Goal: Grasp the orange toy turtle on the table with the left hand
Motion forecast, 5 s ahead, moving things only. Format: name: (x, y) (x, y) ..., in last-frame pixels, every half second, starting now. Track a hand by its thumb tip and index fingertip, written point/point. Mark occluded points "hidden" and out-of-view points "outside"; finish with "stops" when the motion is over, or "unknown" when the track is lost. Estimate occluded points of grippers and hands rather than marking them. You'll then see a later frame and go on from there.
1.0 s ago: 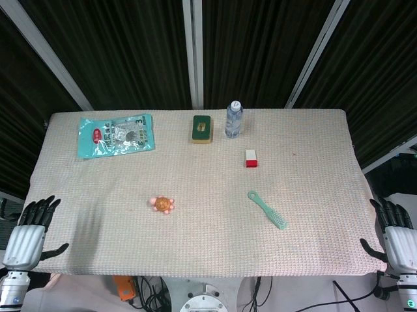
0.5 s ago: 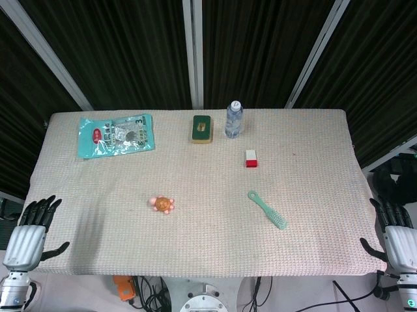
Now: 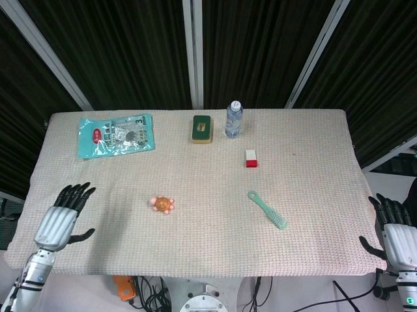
left robot hand: (94, 229)/(95, 188) (141, 220)/(151, 187) (152, 214)/(162, 189) (157, 212)/(163, 196) (158, 211)/(161, 199) (157, 213)/(164, 196) (158, 215)/(167, 196) (161, 214)/(167, 200) (162, 213)/(166, 202) (162, 216)/(169, 199) (161, 217)/(167, 201)
right robot hand: (360, 237)/(369, 197) (364, 237)/(374, 196) (369, 237)/(381, 197) (370, 237)/(381, 198) stops

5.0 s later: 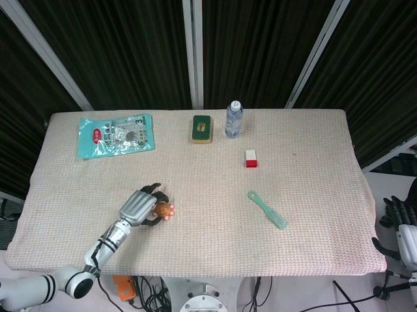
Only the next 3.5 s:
orange toy turtle: (163, 210) (160, 211) (159, 210) (160, 209) (154, 211) (152, 211) (156, 207) (151, 211)
left robot hand: (161, 217)/(167, 201) (162, 216)/(162, 207) (162, 214)/(161, 205) (161, 216)/(169, 198) (160, 213)/(157, 207) (158, 213)/(156, 206) (156, 216)/(165, 192) (158, 213)/(153, 207)

